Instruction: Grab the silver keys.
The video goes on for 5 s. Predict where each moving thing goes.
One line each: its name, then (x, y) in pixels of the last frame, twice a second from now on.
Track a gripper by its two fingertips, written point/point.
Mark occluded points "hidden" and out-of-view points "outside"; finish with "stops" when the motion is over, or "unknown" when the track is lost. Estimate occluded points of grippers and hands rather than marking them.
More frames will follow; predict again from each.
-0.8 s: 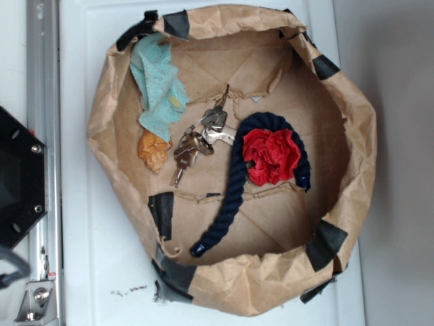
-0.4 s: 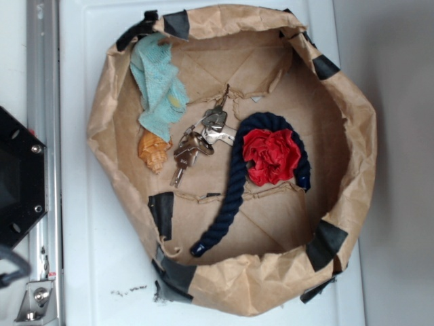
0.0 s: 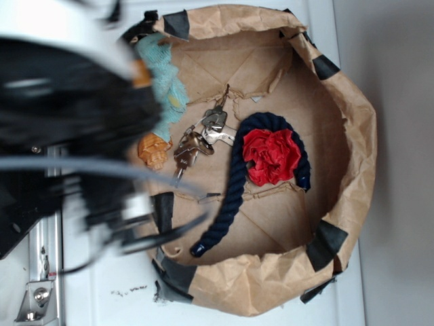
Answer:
robot's right gripper: (121, 128)/(134, 218) (217, 111)/(238, 185) (208, 120)/(229, 181) (205, 121)/(226, 181) (206, 124)/(225, 183) (203, 122)/(222, 173) (209, 130)/(223, 165) (202, 142)/(208, 159) (196, 145)/(201, 159) (193, 145)/(198, 158) (191, 135)/(201, 161)

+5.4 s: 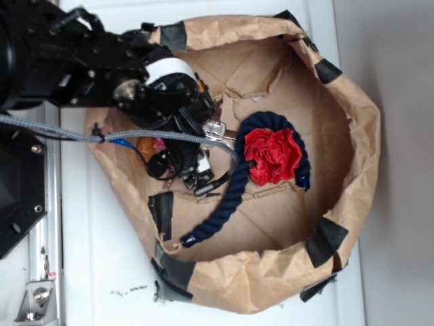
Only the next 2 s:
robot's right gripper: (185, 128)/(200, 171) (180, 112)/(198, 165) (186, 116)/(199, 150) (191, 122)/(198, 137) (188, 119)/(195, 134)

